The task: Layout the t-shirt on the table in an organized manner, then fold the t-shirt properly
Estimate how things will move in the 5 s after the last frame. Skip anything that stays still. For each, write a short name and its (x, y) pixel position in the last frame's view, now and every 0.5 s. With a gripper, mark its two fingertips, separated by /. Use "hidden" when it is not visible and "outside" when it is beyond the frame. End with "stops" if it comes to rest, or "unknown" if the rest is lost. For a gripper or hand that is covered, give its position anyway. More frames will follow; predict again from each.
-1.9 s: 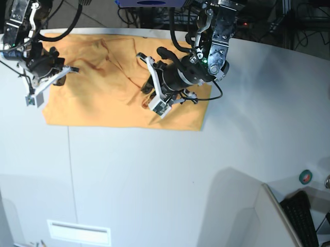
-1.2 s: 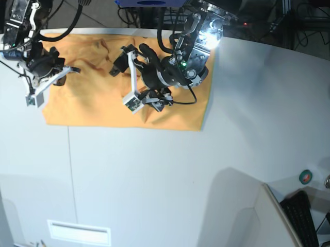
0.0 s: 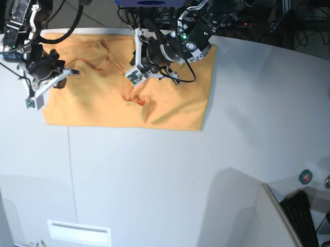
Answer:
robot's left gripper: (134, 63)/(134, 62) (220, 93)/(220, 93) (299, 79)/(299, 79) (299, 78)/(299, 78) (292, 80)/(292, 80) (219, 103)/(219, 103) (209, 110)/(209, 110) (198, 116)/(198, 116) (243, 97)/(243, 97) (244, 92)/(244, 92) (219, 95)/(219, 95)
robot's right gripper: (61, 89)/(60, 89) (100, 100)/(100, 100) (169, 95)/(169, 95) (113, 120)/(113, 120) (148, 113)/(148, 113) (128, 113)/(128, 113) (127, 106)/(126, 106) (119, 114)/(119, 114) (58, 114)/(53, 112) (50, 92)/(39, 84) (72, 87)/(60, 81)

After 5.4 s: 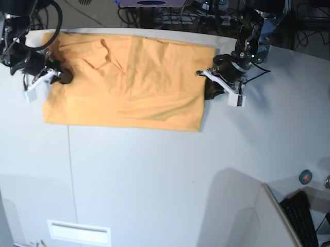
orange t-shirt: (129, 82) (109, 87) (109, 92) (122, 92) (123, 92) (124, 92) (124, 92) (131, 93) (155, 91) (161, 90) (156, 93)
robot's left gripper: (203, 98)/(203, 98) (178, 101)/(178, 101) (155, 102)/(155, 102) (157, 103)/(157, 103) (157, 103)/(157, 103) (158, 104)/(158, 104) (187, 98)/(187, 98) (228, 100)/(228, 100) (229, 99)/(229, 99) (211, 97)/(211, 97) (201, 111)/(200, 111)
robot's right gripper: (69, 83)/(64, 80) (51, 91)/(51, 90) (90, 107)/(89, 106) (117, 110)/(116, 109) (128, 105)/(127, 105) (128, 101)/(126, 101) (142, 104)/(121, 100) (165, 103)/(146, 102) (205, 91)/(185, 94) (210, 104)/(187, 107) (91, 131)/(91, 131)

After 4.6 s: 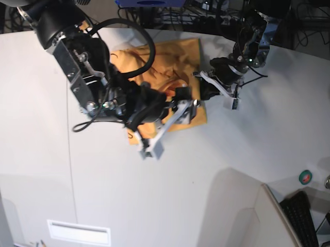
orange t-shirt: (160, 90) (155, 94) (153, 93) stops
robot's left gripper: (202, 98)/(202, 98) (196, 115)/(196, 115) (185, 114)/(185, 114) (185, 114)/(185, 114) (228, 105)/(228, 105) (238, 102)/(238, 102) (238, 102)/(238, 102) (240, 95)/(240, 95) (240, 96)/(240, 96) (244, 97)/(244, 97) (272, 103)/(272, 103)
robot's right gripper: (192, 117)/(169, 116) (93, 123)/(93, 123) (117, 116)/(117, 116) (142, 126)/(142, 126) (162, 127)/(143, 120) (149, 119)/(131, 114) (143, 119)/(122, 116) (113, 113)/(113, 113) (128, 99)/(128, 99) (160, 74)/(160, 74) (153, 98)/(153, 98)

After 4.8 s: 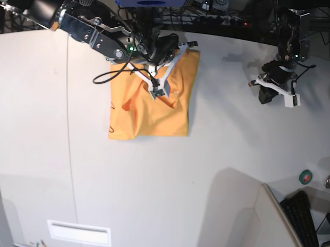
robot's left gripper: (262, 102)/(262, 102) (270, 99)/(270, 99) (270, 99)/(270, 99) (270, 99)/(270, 99) (270, 100)/(270, 100) (270, 100)/(270, 100) (270, 99)/(270, 99) (267, 97)/(267, 97) (268, 97)/(268, 97) (269, 98)/(269, 98) (283, 86)/(283, 86)
robot's right gripper: (172, 63)/(172, 63) (156, 97)/(142, 95) (148, 97)/(131, 94) (142, 98)/(141, 98) (149, 115)/(148, 115) (169, 125)/(168, 125) (176, 134)/(176, 134) (175, 157)/(167, 155) (163, 106)/(162, 106) (200, 116)/(199, 116) (176, 60)/(176, 60)

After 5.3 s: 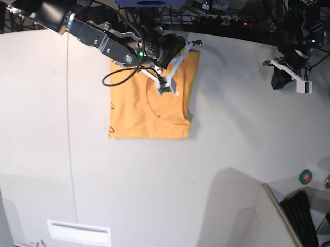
orange t-shirt: (151, 91) (151, 91) (153, 93) (153, 93) (152, 93) (152, 91) (152, 87) (152, 83) (148, 85) (143, 83) (144, 85)
robot's left gripper: (274, 87)/(274, 87) (272, 86)/(272, 86) (261, 84)/(261, 84) (257, 89)/(257, 89) (228, 105)/(225, 104) (199, 103)/(178, 95) (174, 99)/(173, 98) (170, 99)/(169, 96) (154, 110)/(155, 107) (143, 109)/(144, 107) (139, 155)/(140, 132)
robot's right gripper: (174, 59)/(173, 59) (168, 61)/(167, 61) (183, 88)/(182, 88) (127, 77)/(127, 77) (125, 95)/(124, 95) (83, 111)/(83, 111) (62, 114)/(62, 114) (61, 113)/(61, 113) (59, 103)/(58, 103) stops

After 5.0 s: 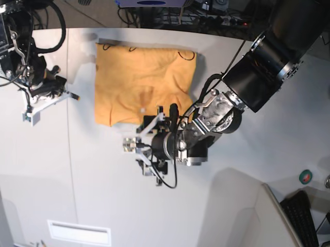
orange t-shirt: (144, 85) (144, 85) (144, 85) (144, 85) (144, 85) (143, 85) (143, 85) (143, 92) stops
robot's left gripper: (139, 155)/(140, 132) (181, 152)/(178, 134) (189, 126)/(186, 115) (185, 125)/(181, 114) (188, 123)/(184, 113) (181, 119)/(180, 118) (176, 128)/(176, 128) (173, 149)/(173, 148) (156, 138)/(156, 137) (158, 148)/(157, 147) (158, 146)/(158, 146)
robot's right gripper: (59, 101)/(59, 101) (64, 101)/(63, 101) (65, 101)/(65, 100) (65, 100)/(64, 100) (65, 100)/(65, 100) (65, 101)/(64, 100) (65, 100)/(64, 100) (65, 100)/(64, 100) (65, 102)/(65, 102) (100, 113)/(99, 113) (127, 121)/(121, 122)

